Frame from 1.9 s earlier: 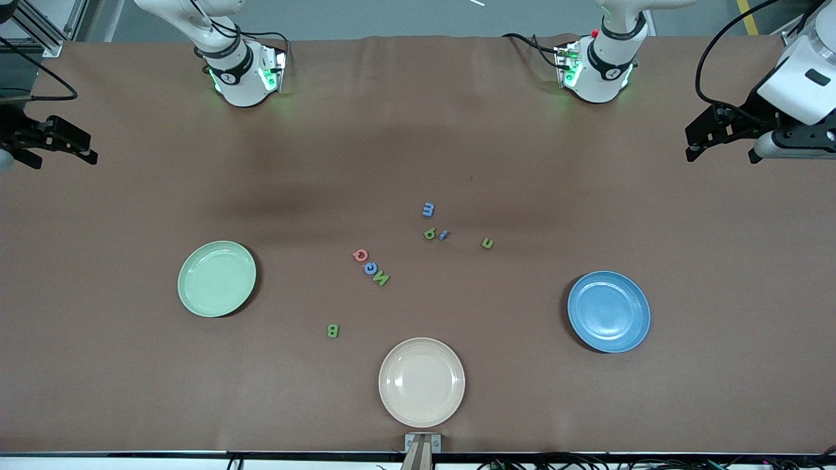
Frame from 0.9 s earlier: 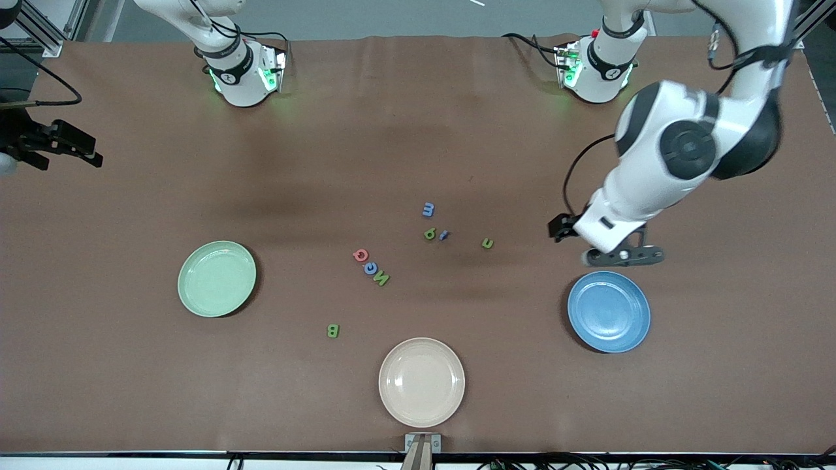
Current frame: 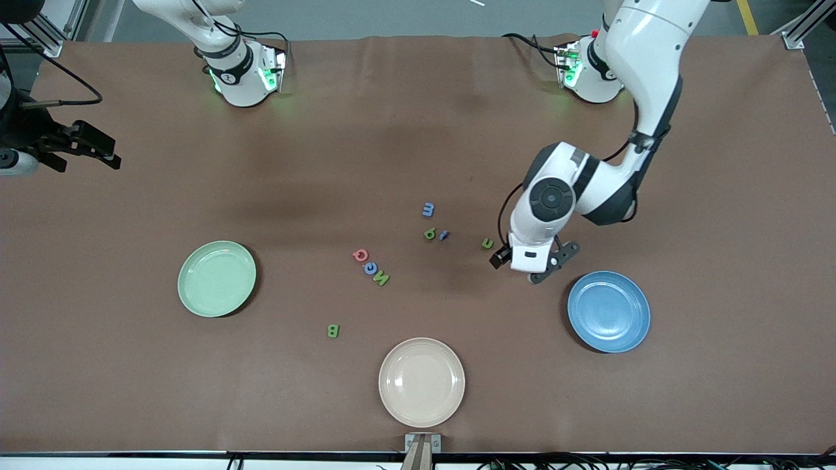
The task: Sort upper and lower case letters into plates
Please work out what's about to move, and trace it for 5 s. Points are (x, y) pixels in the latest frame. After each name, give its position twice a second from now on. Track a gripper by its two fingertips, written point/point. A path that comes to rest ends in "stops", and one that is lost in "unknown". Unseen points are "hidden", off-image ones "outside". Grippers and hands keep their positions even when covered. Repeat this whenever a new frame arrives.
green letter u: (487, 243) (487, 243) (487, 243) hidden hidden hidden hidden hidden (619, 294) stops
robot's left gripper: (500, 261)/(527, 239) (487, 258)/(500, 233) (483, 253)/(491, 233) (485, 254)/(493, 236) (486, 253)/(490, 245) (529, 283)/(535, 275) (610, 304)/(619, 298) (573, 302)/(600, 287) (489, 273)/(515, 251) (449, 246)/(469, 228) (436, 241)/(455, 224)
robot's right gripper: (69, 168)/(118, 165) (70, 205)/(118, 204) (155, 254)/(194, 257) (266, 289)/(302, 296) (320, 303)/(354, 310) (326, 312)/(358, 318) (328, 317)/(357, 322) (329, 318)/(356, 323) stops

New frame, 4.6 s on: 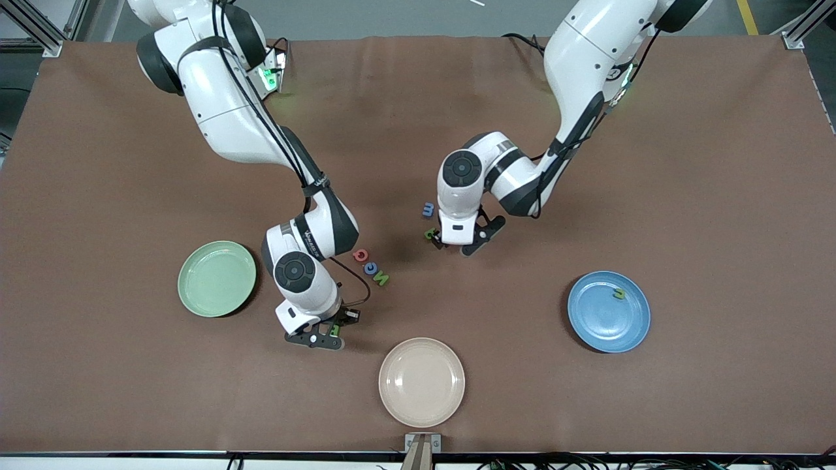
green letter B: (333, 332) (333, 332) (329, 333) (326, 334) (307, 336) (245, 322) (177, 284) (199, 269) (213, 268) stops
robot's left gripper: (445, 244)/(465, 226) (436, 241)/(455, 224) (438, 237)/(451, 226) (440, 238)/(447, 232) (455, 267)/(461, 260) (537, 298)/(544, 291) (611, 305)/(622, 299) (559, 289)/(590, 272) (465, 244)/(495, 226) (425, 231)/(449, 217) (419, 233)/(439, 220)
robot's right gripper: (338, 321)/(343, 322) (332, 321)/(351, 324) (308, 331)/(332, 332) (311, 331)/(332, 332) (314, 333)/(324, 334) (240, 323)/(252, 323) (169, 282)/(181, 282) (196, 266)/(206, 266) (207, 261)/(217, 262) (201, 263)/(227, 266) (263, 252)/(294, 264)

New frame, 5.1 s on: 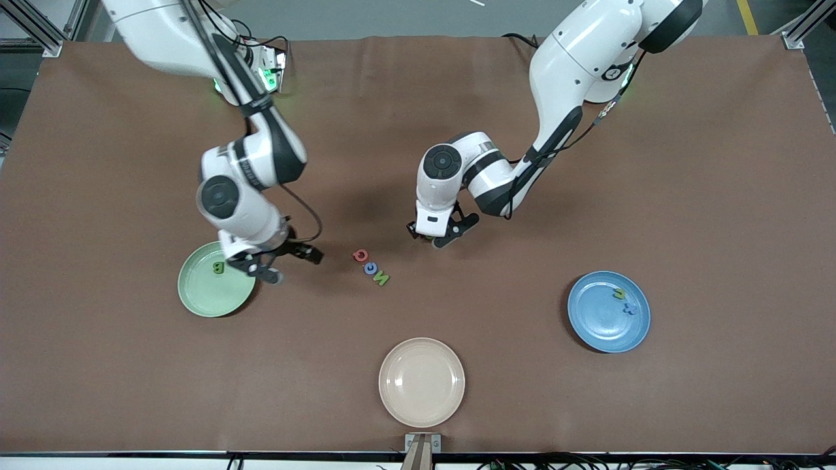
red letter Q: (361, 255) (361, 255) hidden hidden hidden hidden hidden hidden hidden hidden (251, 290)
green letter p: (430, 234) hidden hidden hidden hidden hidden hidden hidden (601, 311) stops
robot's left gripper: (420, 235)/(439, 222) (422, 237)/(437, 224) (425, 237)/(435, 229) (438, 261)/(448, 253) (543, 306)/(555, 299) (597, 310)/(614, 303) (564, 299)/(597, 284) (507, 280)/(538, 261) (458, 251)/(485, 230) (422, 223)/(446, 205) (414, 214)/(437, 205)
robot's right gripper: (286, 247)/(317, 259) (337, 234)/(366, 246) (351, 238)/(381, 246) (350, 246)/(380, 252) (350, 250)/(378, 255) (352, 253)/(377, 257) (352, 253)/(377, 257) (357, 255)/(373, 257) (357, 255)/(372, 257) (337, 265)/(351, 268) (272, 284)/(288, 286)

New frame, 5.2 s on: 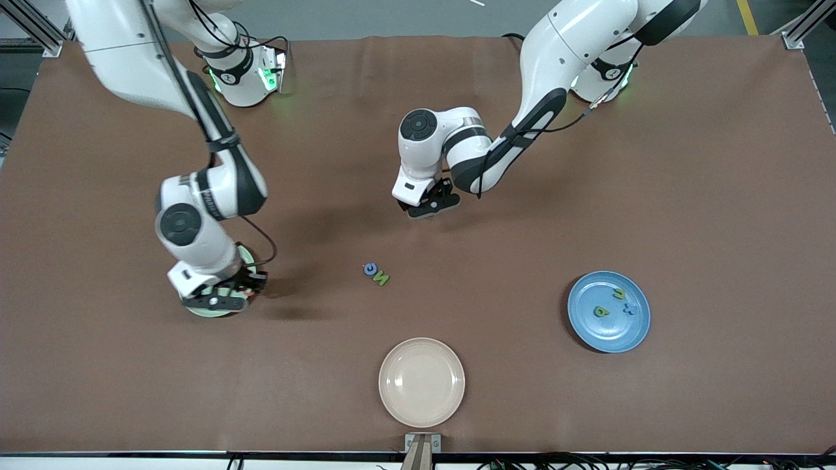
red letter Q: (251, 290) (223, 283) (239, 277) stops
robot's left gripper: (414, 211)/(435, 205) (417, 208)/(437, 205) (418, 210)/(437, 208) (419, 211)/(433, 209) (425, 219)/(434, 217) (492, 276)/(502, 274) (591, 305)/(602, 305) (604, 307)/(628, 307) (636, 299)/(683, 295) (659, 261)/(711, 257) (676, 229)/(732, 226)
robot's right gripper: (238, 288)/(255, 289) (212, 280)/(227, 280) (231, 275)/(246, 274) (225, 274)/(258, 274) (296, 260)/(330, 263) (343, 249)/(377, 251) (350, 261)/(380, 261) (354, 267)/(382, 267) (356, 269)/(380, 269) (357, 272)/(375, 272) (356, 275)/(369, 275)

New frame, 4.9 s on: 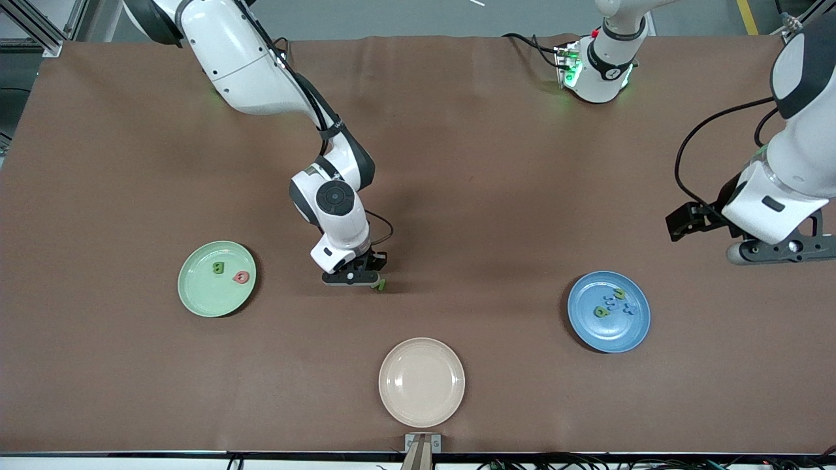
green letter N: (378, 283) (378, 283) (378, 283) (378, 283) (378, 283) (378, 283) (378, 283) (378, 283) (378, 283) (378, 283) (352, 286)
robot's left gripper: (674, 237)/(729, 233) (693, 194)/(752, 193) (694, 163)/(750, 162) (695, 158)/(752, 157) (696, 161)/(753, 160) stops
robot's right gripper: (359, 273)/(371, 273) (321, 286)/(334, 287) (234, 288)/(248, 286) (222, 262)/(235, 259) (228, 258)/(241, 256) (226, 269)/(259, 267) (313, 262)/(346, 269) (362, 268)/(393, 281) (360, 276)/(390, 288) (369, 280)/(388, 287) (374, 283)/(385, 287)

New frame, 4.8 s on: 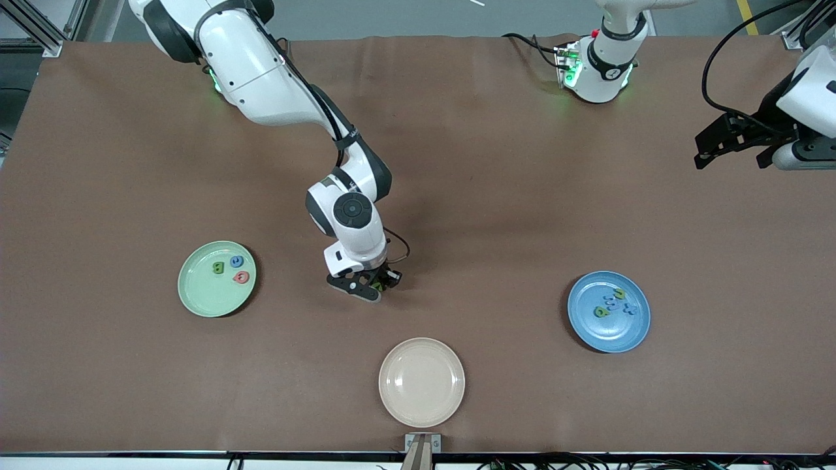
green letter N: (378, 283) (309, 291) (240, 299) (215, 295) (210, 287) stops
robot's right gripper: (374, 282)/(386, 287) (343, 293)/(354, 297) (240, 299)/(254, 301) (203, 287)/(215, 287) (205, 284)/(218, 284) (191, 287)/(221, 288) (133, 252)/(173, 258) (90, 230)/(132, 236) (79, 234)/(123, 239) (80, 226)/(124, 231) (76, 209)/(122, 213)

